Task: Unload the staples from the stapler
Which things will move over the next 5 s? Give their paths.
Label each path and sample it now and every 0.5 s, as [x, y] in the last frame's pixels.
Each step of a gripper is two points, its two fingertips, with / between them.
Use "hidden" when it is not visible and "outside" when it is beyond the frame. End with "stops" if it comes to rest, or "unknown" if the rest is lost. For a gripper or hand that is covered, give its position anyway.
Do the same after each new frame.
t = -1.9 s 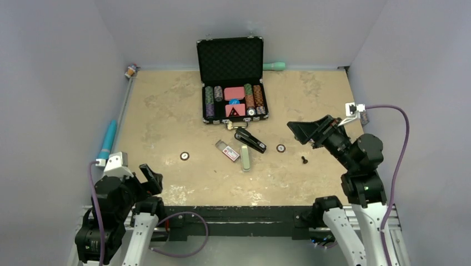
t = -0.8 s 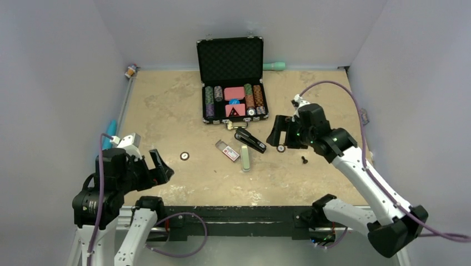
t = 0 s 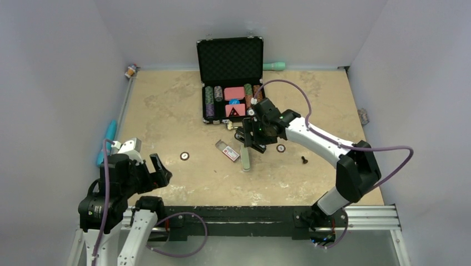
pale green stapler: [245, 158] [245, 158] [245, 158] [246, 158] [248, 157] [230, 150] [213, 142] [203, 132] [199, 126] [196, 122] [196, 124]
robot's left gripper: [149, 179]/[170, 173] [146, 176]/[169, 171] [146, 176]/[168, 170] [146, 176]/[168, 170] [146, 176]/[168, 171] [155, 172]/[176, 170] [170, 161]/[185, 164] [185, 141]/[187, 145] [187, 127]/[186, 130] [189, 119]/[186, 120] [188, 117]/[186, 117]
robot's right gripper: [245, 146]/[261, 143] [236, 150]/[251, 146] [240, 152]/[250, 149] [242, 155]/[248, 153] [244, 152]/[250, 150] [226, 140]/[232, 138] [213, 132]/[218, 131] [206, 118]/[209, 119] [202, 108]/[205, 110] [198, 108]/[200, 110] [197, 108]/[199, 110]

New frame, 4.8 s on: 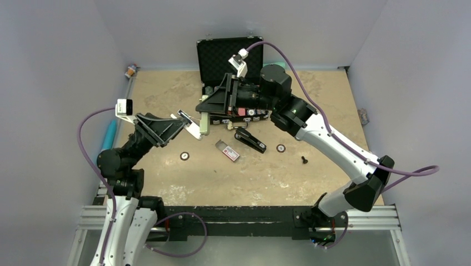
pale green stapler: [196, 122] [197, 128] [193, 145] [188, 163] [187, 167] [189, 164] [189, 159] [189, 159] [187, 155] [189, 152] [197, 141]
robot's left gripper: [188, 117]/[185, 118] [187, 119]/[186, 119] [182, 141]/[185, 139] [177, 161]/[182, 159] [178, 162]/[183, 160] [182, 157]/[187, 155] [183, 152]/[189, 150] [183, 152]/[189, 150] [183, 151]/[188, 149] [182, 149]/[188, 147] [194, 138]/[198, 137]
robot's right gripper: [197, 108]/[199, 110] [194, 107]/[202, 111] [211, 120]/[227, 119] [212, 127]/[224, 127] [200, 136]/[203, 137] [195, 148]/[195, 148] [192, 151]/[192, 151] [200, 161]/[200, 161] [205, 166]/[205, 166] [198, 156]/[206, 156] [202, 134]/[213, 133]

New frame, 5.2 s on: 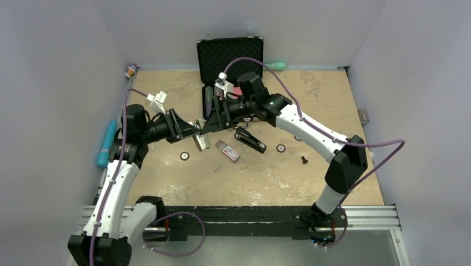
pale green stapler: [201, 136] [201, 115] [198, 110] [196, 111] [195, 114] [203, 113] [255, 106] [276, 108] [290, 108] [302, 103] hidden
robot's left gripper: [197, 131]/[200, 130] [198, 110]/[199, 109] [196, 106]/[197, 105] [195, 106]/[195, 106] [192, 110]/[194, 110] [183, 120]/[192, 120] [163, 146]/[180, 142] [158, 166]/[175, 160] stops
robot's right gripper: [202, 132]/[211, 131] [199, 124]/[205, 123] [200, 120]/[201, 120] [198, 122]/[198, 122] [194, 127]/[195, 126] [201, 123]/[204, 123] [251, 111]/[256, 113] [282, 115]/[288, 118] [284, 106]/[290, 108] [300, 105]/[305, 107] [294, 104]/[311, 111]

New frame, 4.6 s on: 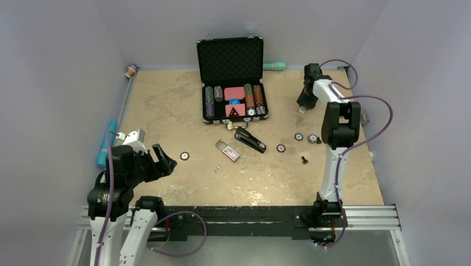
robot's right gripper: [302, 106]/[307, 109] [295, 100]/[313, 107] [271, 85]/[291, 87] [249, 126]/[266, 123] [246, 135]/[264, 131] [247, 139]/[265, 136] [246, 137]/[256, 135] [250, 142]/[256, 141] [247, 138]/[260, 136] [249, 140]/[257, 139] [252, 143]/[257, 143]

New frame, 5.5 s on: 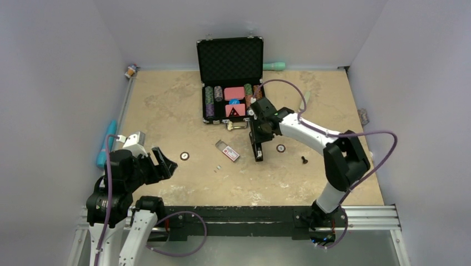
black stapler: [256, 143] [242, 135] [224, 126] [208, 121] [196, 124] [194, 124] [194, 121] [194, 122] [194, 125] [193, 127] [193, 130]
robot's left gripper: [160, 167]/[176, 164] [164, 166]/[180, 164] [174, 146]/[188, 151] [183, 121]/[188, 129] [183, 117]/[186, 126] [178, 118]/[184, 129] [181, 116]/[186, 124] [182, 111]/[184, 120] [184, 102]/[186, 109] stops
robot's right gripper: [253, 142]/[259, 141] [240, 133]/[245, 132] [223, 124]/[226, 124] [209, 118]/[209, 117] [197, 125]/[196, 124] [194, 122]/[193, 121] [195, 121]/[194, 120] [196, 122]/[194, 121] [196, 124]/[194, 123] [192, 128]/[191, 127] [191, 130]/[191, 128]

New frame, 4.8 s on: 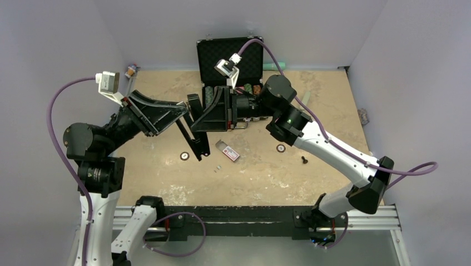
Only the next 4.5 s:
black stapler: [193, 127] [193, 134] [190, 148] [189, 155] [191, 154] [192, 151] [193, 150] [193, 153] [192, 157] [192, 160]
robot's left gripper: [185, 103]/[185, 106] [184, 109]/[186, 111] [183, 124]/[187, 126] [183, 136]/[189, 135] [185, 137]/[192, 135] [187, 133]/[193, 131] [189, 132]/[194, 130] [188, 135]/[194, 133] [188, 139]/[194, 137] [187, 146]/[193, 143]
robot's right gripper: [191, 129]/[191, 127] [193, 130]/[192, 126] [209, 110]/[214, 106] [206, 116]/[210, 115] [200, 127]/[202, 127] [194, 126]/[195, 126] [192, 128]/[192, 128] [197, 139]/[197, 139] [199, 143]/[199, 143] [201, 152]/[201, 152]

